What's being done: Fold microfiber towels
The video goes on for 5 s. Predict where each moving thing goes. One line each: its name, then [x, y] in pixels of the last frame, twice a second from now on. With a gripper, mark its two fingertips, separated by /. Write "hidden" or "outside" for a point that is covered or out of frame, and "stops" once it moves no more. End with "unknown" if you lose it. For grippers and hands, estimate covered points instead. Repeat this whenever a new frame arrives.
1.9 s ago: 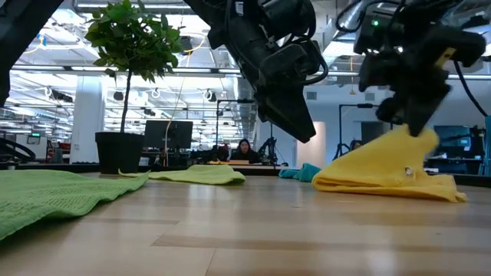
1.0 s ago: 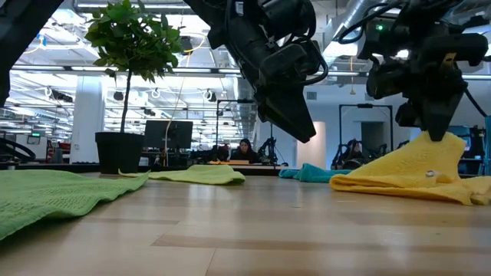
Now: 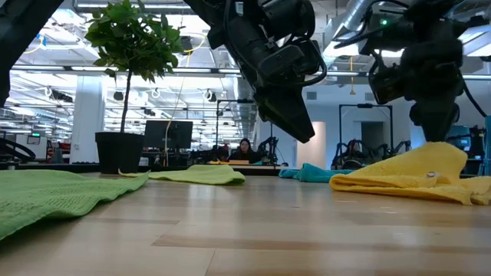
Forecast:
yellow microfiber towel: [419, 178] [419, 178] [419, 179] [419, 179] [419, 179] [419, 179] [420, 178] [420, 177] [414, 176] [420, 168] [421, 164]
robot's left gripper: [309, 141]/[313, 136] [313, 138]/[317, 133] [322, 152]/[333, 142] [335, 173]/[347, 162] [335, 173]/[347, 161] [335, 175]/[347, 165] [337, 186]/[351, 177] [348, 196]/[351, 194] [338, 176]/[338, 176] [356, 151]/[356, 151] [366, 134]/[366, 134]
robot's right gripper: [431, 138]/[433, 150] [405, 103]/[405, 116] [406, 105]/[404, 117] [407, 105]/[405, 117] [459, 129]/[436, 137] [462, 137]/[439, 143] [462, 137]/[439, 143] [458, 137]/[435, 143] [416, 138]/[398, 137] [394, 134]/[378, 133] [404, 131]/[385, 135]

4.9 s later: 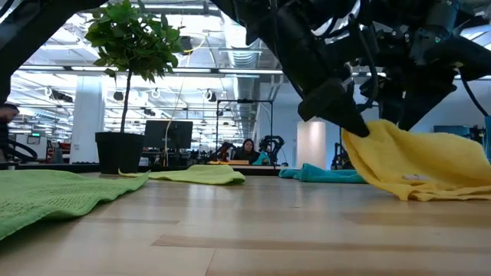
yellow microfiber towel: [421, 164] [418, 164] [420, 163] [442, 143] [471, 120] [477, 132] [480, 130] [484, 123] [487, 117] [486, 109] [480, 81]
robot's left gripper: [367, 133]/[367, 133] [363, 134]/[363, 134] [367, 125]/[367, 125] [396, 93]/[396, 93] [460, 33]/[460, 33] outside outside outside outside outside [476, 3]/[476, 3]
robot's right gripper: [402, 131]/[382, 134] [425, 138]/[409, 142] [430, 137]/[428, 138] [484, 95]/[483, 95] outside outside outside outside outside outside outside

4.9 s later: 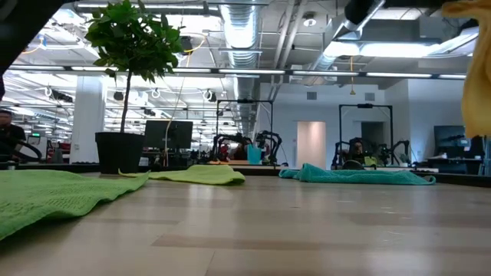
yellow microfiber towel: [480, 77] [479, 96] [477, 115] [475, 120] [468, 124] [472, 149] [475, 158] [474, 153] [475, 132] [482, 114] hidden
robot's left gripper: outside [467, 6]/[467, 6] [489, 17]/[489, 17] [458, 34]/[458, 34] [465, 40]/[465, 40] outside outside outside outside outside outside

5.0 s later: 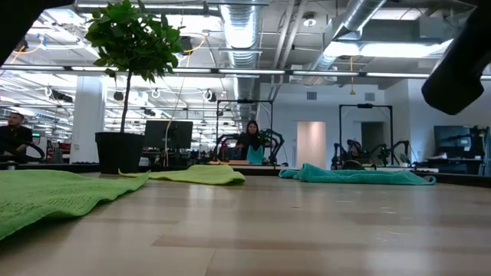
lime green microfiber towel: [196, 175] [196, 175] [196, 175] [196, 175] [196, 175] [196, 175] [196, 175] [196, 175] [196, 175] [197, 175] [211, 156]
robot's left gripper: outside outside outside outside [342, 41]/[361, 34] [233, 113]/[239, 119] [237, 153]/[244, 159] [226, 175]/[234, 183] [226, 179]/[231, 187] [230, 184]/[230, 184] [230, 121]/[230, 121]
robot's right gripper: outside outside outside outside outside [452, 50]/[423, 65] [418, 71]/[402, 81] [401, 77]/[391, 85] [396, 80]/[388, 89] [398, 81]/[387, 88] [367, 90]/[348, 87]

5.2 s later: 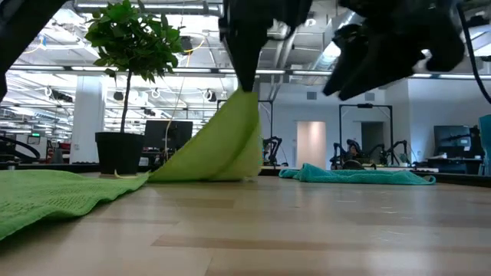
lime green microfiber towel: [219, 147] [224, 136] [226, 132] [226, 128] [227, 124] [231, 122] [240, 113] [250, 101] [261, 98] stops
robot's left gripper: [245, 93]/[245, 93] [247, 57]/[247, 57] [254, 57]/[254, 57] [252, 38]/[252, 38] [253, 32]/[253, 32] [257, 27]/[257, 27] [255, 8]/[255, 8] outside outside stops
robot's right gripper: [338, 98]/[323, 93] [280, 66]/[281, 67] [254, 85]/[261, 85] [260, 110]/[267, 107] [249, 83]/[260, 86] [258, 87]/[272, 88] [264, 92]/[278, 91] [267, 98]/[281, 96] [274, 107]/[287, 101] [291, 112]/[301, 101] [302, 117]/[311, 104]

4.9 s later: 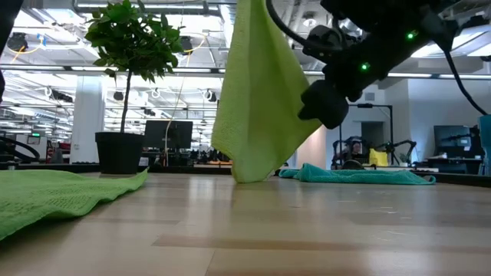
lime green microfiber towel: [261, 98] [260, 98] [244, 105] [244, 106] [262, 95] [267, 90] [268, 91] [269, 92] [281, 91] stops
robot's right gripper: [300, 116]/[310, 104] [310, 123]/[314, 106] [311, 133]/[315, 116] [290, 116]/[292, 102] [273, 128]/[279, 108] [274, 105]/[283, 86] [286, 89]/[297, 71] [305, 71]/[308, 65] [323, 52]/[325, 49] [320, 37]/[331, 27] [323, 12]/[340, 5]

